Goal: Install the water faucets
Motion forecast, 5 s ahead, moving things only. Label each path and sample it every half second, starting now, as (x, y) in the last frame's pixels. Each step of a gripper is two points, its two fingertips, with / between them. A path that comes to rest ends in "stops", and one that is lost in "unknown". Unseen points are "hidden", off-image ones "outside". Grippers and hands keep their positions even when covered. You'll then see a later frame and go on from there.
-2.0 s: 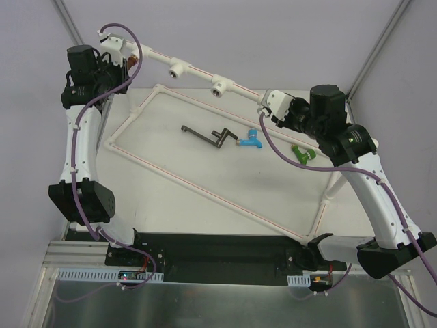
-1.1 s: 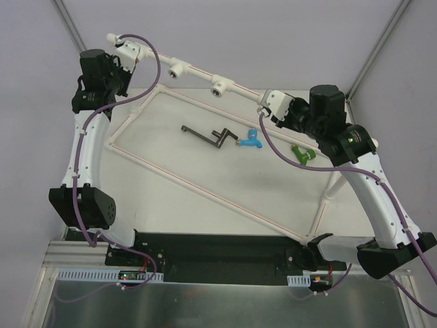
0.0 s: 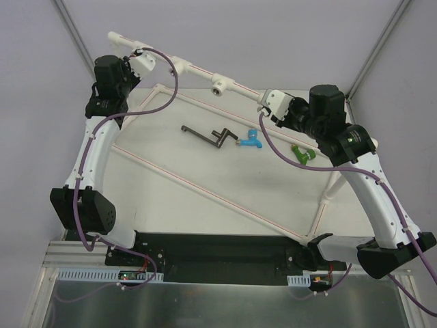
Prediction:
brown faucet: (130, 64) (132, 64) (132, 80) (143, 120) (139, 130) (139, 129) (139, 129) (139, 129) (143, 127) (145, 129) (148, 130)
robot's left gripper: (123, 72)/(126, 75) (121, 69)/(125, 73) (125, 75)/(139, 88) (118, 75)/(132, 81) (124, 111)/(142, 110) (127, 130)/(140, 119) (137, 134)/(147, 124) (144, 128)/(150, 122) (149, 125)/(150, 124) (143, 134)/(152, 125) (128, 123)/(142, 113)
robot's right gripper: (283, 112)/(287, 104) (283, 111)/(287, 104) (281, 114)/(285, 106) (281, 114)/(284, 107) (281, 114)/(284, 107) (281, 114)/(284, 107) (281, 114)/(284, 106) (281, 114)/(284, 106) (276, 124)/(287, 103) (278, 124)/(300, 94) (272, 146)/(293, 117)

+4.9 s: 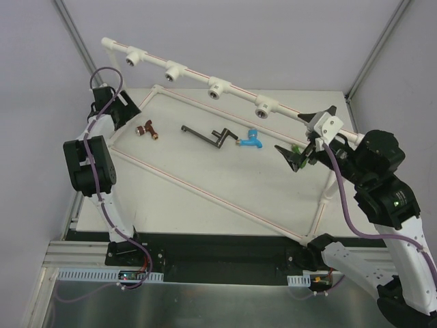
brown faucet: (147, 130) (153, 129) (173, 137) (194, 156) (196, 156) (205, 159) (208, 162) (210, 165) (212, 169) (213, 170) (215, 164)
robot's left gripper: (126, 120)/(140, 110) (142, 131)/(148, 126) (164, 140)/(170, 137) (172, 154)/(188, 150) (187, 153)/(198, 155) (197, 159)/(208, 162) (202, 166)/(207, 168) (203, 168)/(209, 169) (206, 173)/(211, 173) (206, 177)/(211, 177) (185, 152)/(202, 165)
robot's right gripper: (275, 143)/(298, 115) (256, 167)/(271, 140) (250, 178)/(262, 151) (240, 186)/(249, 160) (233, 191)/(241, 166) (227, 193)/(235, 170) (225, 192)/(237, 172) (223, 188)/(235, 170) (216, 185)/(227, 169) (216, 176)/(219, 171) (219, 167)/(223, 163)

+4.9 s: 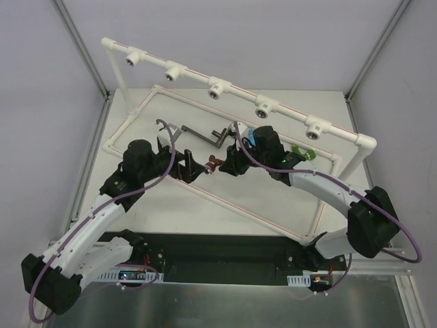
brown faucet: (215, 164) (211, 165) (208, 172) (207, 174) (206, 174) (206, 164) (194, 139) (165, 129) (161, 118) (157, 103) (154, 91)
robot's left gripper: (188, 156)/(206, 167) (182, 156)/(195, 182) (202, 158)/(208, 186) (209, 158)/(212, 172) (209, 164)/(210, 171) (206, 164)/(208, 168) (189, 148)/(192, 150) (171, 144)/(173, 143) (168, 133)/(170, 132) (169, 115)/(169, 113) (165, 106)/(165, 103)
robot's right gripper: (219, 168)/(223, 164) (217, 169)/(220, 165) (214, 176)/(216, 173) (214, 176)/(215, 172) (212, 177)/(213, 173) (211, 174)/(213, 167) (230, 153)/(246, 132) (285, 109)/(312, 91) (281, 121)/(295, 105) (284, 117)/(288, 110) (284, 116)/(288, 109)

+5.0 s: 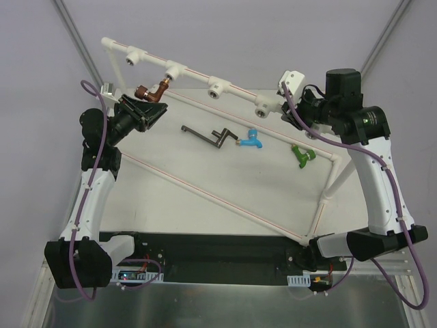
robot's left gripper: (165, 106)/(165, 103) (166, 105)/(166, 103) (166, 102)/(166, 99) (167, 101)/(167, 98) (171, 99)/(171, 96) (172, 100)/(172, 97) (173, 100)/(173, 98) (173, 101)/(174, 98) (169, 101)/(170, 99) stops

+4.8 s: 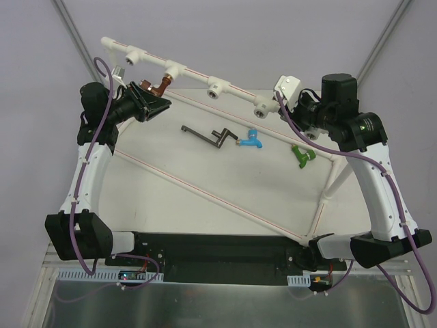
robot's left gripper: (168, 102)/(169, 100) (167, 103)/(168, 101) (167, 103)/(168, 101) (167, 103)/(169, 101) (167, 103)/(169, 101) (168, 103)/(170, 101) (166, 103)/(169, 102) (164, 103)/(168, 102) (162, 103)/(166, 103) (160, 102)/(164, 102) (157, 100)/(162, 101)

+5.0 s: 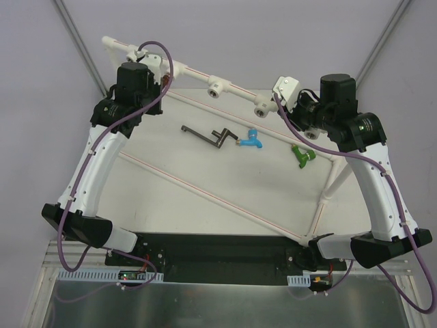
robot's left gripper: (157, 100)/(162, 101) (156, 98)/(160, 99) (154, 96)/(159, 98) (152, 94)/(158, 96) (151, 93)/(157, 96) (154, 91)/(165, 96) (152, 89)/(168, 92) (157, 89)/(162, 91) stops

